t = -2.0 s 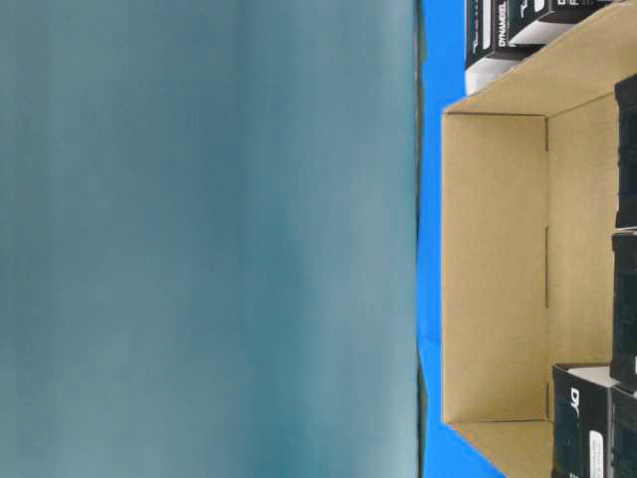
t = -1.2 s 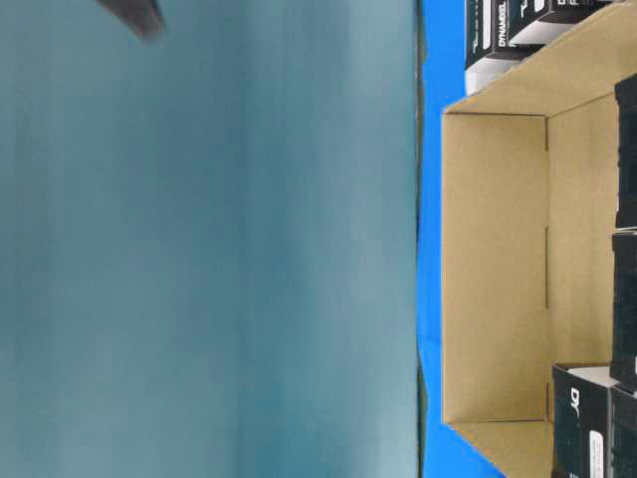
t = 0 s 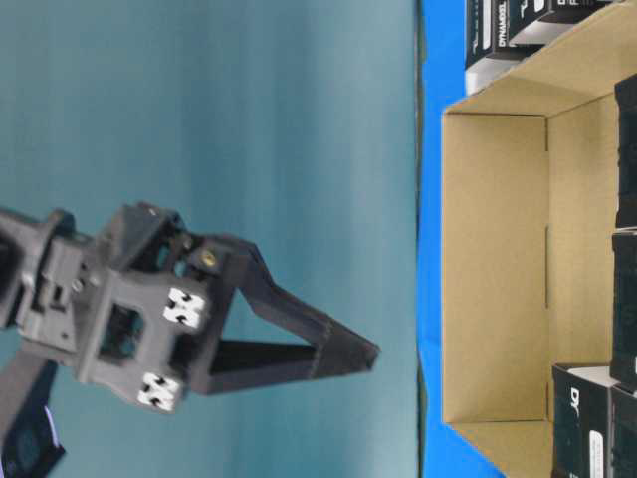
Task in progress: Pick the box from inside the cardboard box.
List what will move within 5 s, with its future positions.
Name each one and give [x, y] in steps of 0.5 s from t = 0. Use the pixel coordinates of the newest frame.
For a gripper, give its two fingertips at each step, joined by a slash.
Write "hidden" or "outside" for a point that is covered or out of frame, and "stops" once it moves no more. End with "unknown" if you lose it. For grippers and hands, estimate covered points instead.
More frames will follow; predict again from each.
black and white Dynamixel box: [595, 426] [595, 426] [595, 426] [595, 426] [595, 426] [595, 426] [595, 426] [583, 422] [568, 415] stops
robot's right gripper: [358, 373]/[356, 370] [395, 398]/[392, 393] [486, 416]/[478, 410] outside/[467, 420] outside/[499, 442] outside/[541, 449] outside/[560, 433] [587, 475]/[549, 428] [571, 459]/[535, 417] [556, 445]/[522, 405] [622, 434]/[555, 404]

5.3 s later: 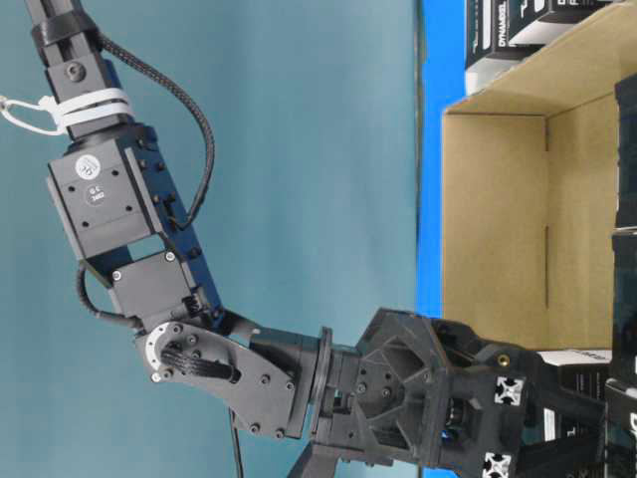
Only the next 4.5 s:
black and white Dynamixel box: [566, 415] [566, 415] [497, 407] [302, 275] [325, 58] hidden hidden hidden hidden hidden
robot's right gripper: outside/[567, 413] outside/[571, 413] [572, 446]/[533, 417] [297, 325]/[298, 315] outside/[342, 38] outside outside outside outside outside

